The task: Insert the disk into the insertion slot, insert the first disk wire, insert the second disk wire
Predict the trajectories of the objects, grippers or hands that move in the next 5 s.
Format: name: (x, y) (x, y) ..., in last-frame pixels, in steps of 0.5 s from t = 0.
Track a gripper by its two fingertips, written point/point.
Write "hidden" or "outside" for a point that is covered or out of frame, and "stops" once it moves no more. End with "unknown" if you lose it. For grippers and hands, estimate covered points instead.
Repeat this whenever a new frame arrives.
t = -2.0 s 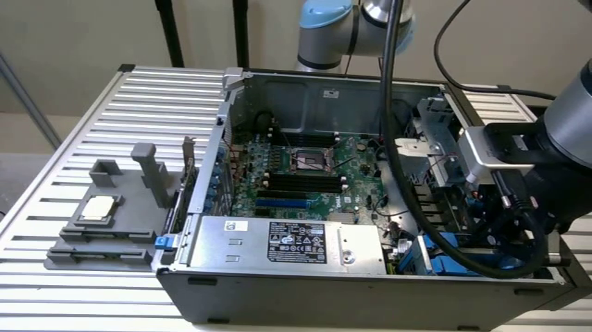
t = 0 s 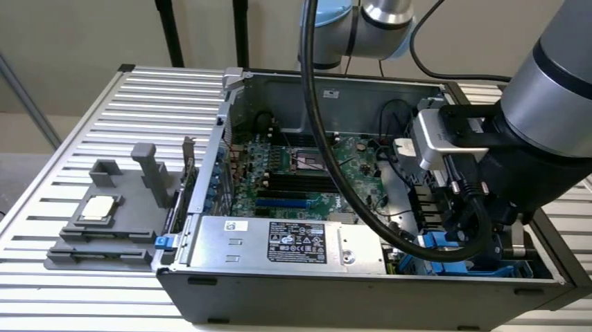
gripper: (451, 226)/(455, 238) (451, 226)/(455, 238) (451, 226)/(455, 238) (451, 226)/(455, 238) (451, 225)/(455, 237) (452, 215)/(456, 226) (465, 205)/(470, 217) (480, 201)/(485, 213) (489, 203)/(495, 216) (493, 203)/(501, 221) (492, 204)/(501, 222)

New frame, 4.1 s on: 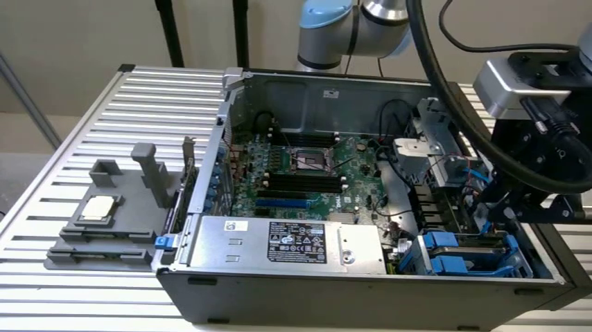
gripper: (490, 202)/(497, 217) (493, 203)/(502, 221) (492, 204)/(500, 222) (489, 204)/(497, 222) (489, 209)/(494, 219) (489, 212)/(491, 217) (479, 212)/(482, 217) (474, 213)/(476, 218) (475, 217)/(477, 222) (479, 226)/(482, 231) (477, 229)/(479, 234)

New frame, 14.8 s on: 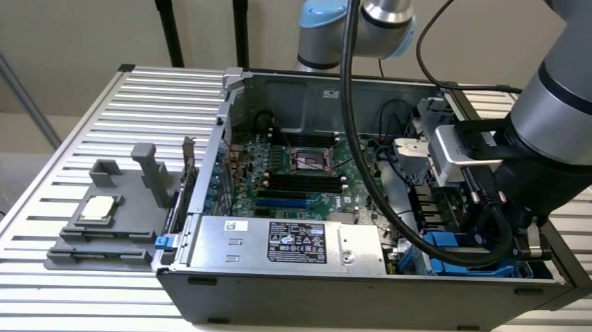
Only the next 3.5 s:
gripper: (469, 232)/(472, 240) (471, 226)/(476, 238) (463, 224)/(467, 236) (455, 222)/(460, 233) stops

